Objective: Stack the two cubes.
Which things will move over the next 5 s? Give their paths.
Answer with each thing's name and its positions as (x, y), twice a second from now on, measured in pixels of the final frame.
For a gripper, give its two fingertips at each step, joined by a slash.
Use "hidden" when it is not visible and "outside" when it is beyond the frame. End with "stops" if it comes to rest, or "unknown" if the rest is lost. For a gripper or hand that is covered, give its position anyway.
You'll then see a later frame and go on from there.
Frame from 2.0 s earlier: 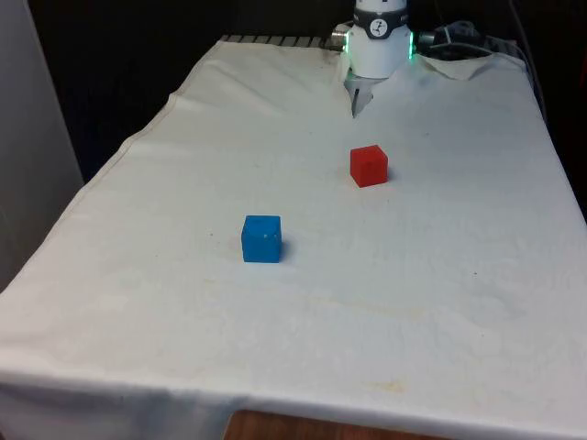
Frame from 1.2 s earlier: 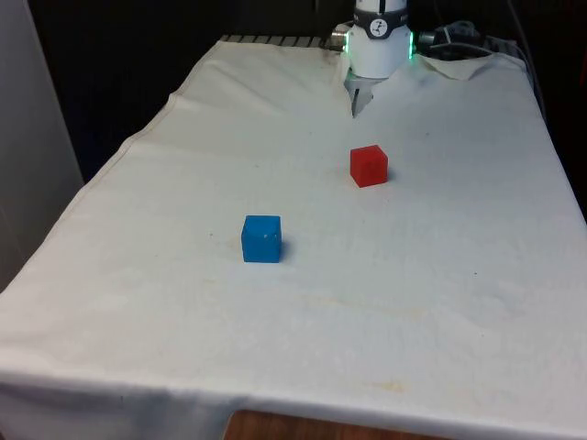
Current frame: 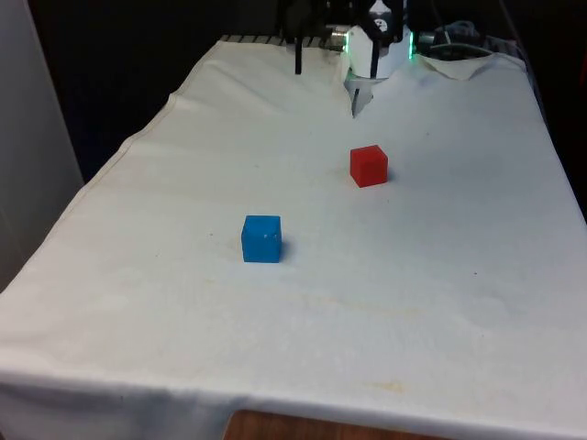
black robot gripper: (298, 73)/(373, 77) (293, 98)/(371, 101) (270, 130)/(346, 129) (254, 157)/(328, 154) (241, 179)/(313, 175) (233, 193)/(302, 191) (224, 208)/(291, 207) (226, 225)/(292, 224) (232, 241)/(296, 239) (244, 251)/(289, 250) (242, 248)/(283, 247)

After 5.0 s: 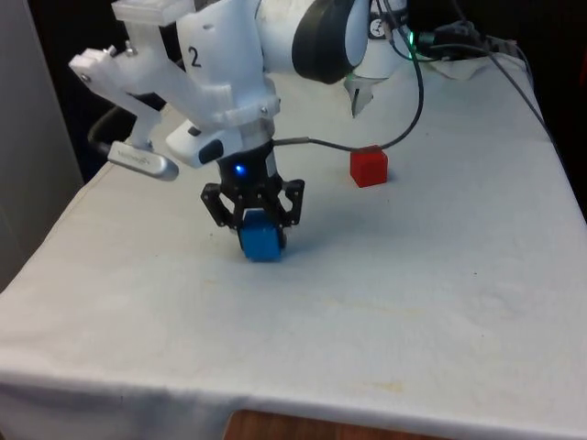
blue cube: (260, 235) (249, 199) (246, 163) (250, 130) (264, 100) (284, 76) (307, 67) (330, 65) (349, 66) (358, 62) (362, 59)
black robot gripper: (242, 248)/(283, 247) (231, 214)/(273, 211) (228, 179)/(271, 176) (232, 147)/(276, 143) (246, 117)/(290, 113) (265, 93)/(309, 89) (287, 84)/(331, 79) (310, 82)/(353, 77) (327, 83)/(371, 78) (338, 78)/(380, 73) (342, 74)/(382, 69)

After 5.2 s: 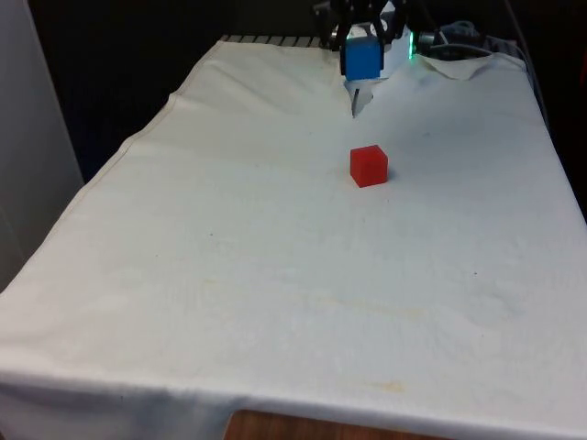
blue cube: (363, 59) (369, 84) (372, 94) (376, 112) (376, 124) (374, 132) (372, 140) stops
black robot gripper: (343, 74)/(382, 69) (349, 99)/(387, 94) (354, 110)/(392, 104) (357, 127)/(394, 122) (355, 137)/(395, 133) (350, 143)/(396, 139) (344, 149)/(396, 145) (341, 147)/(398, 143) (342, 129)/(400, 124) (329, 115)/(389, 110) (316, 104)/(377, 101)

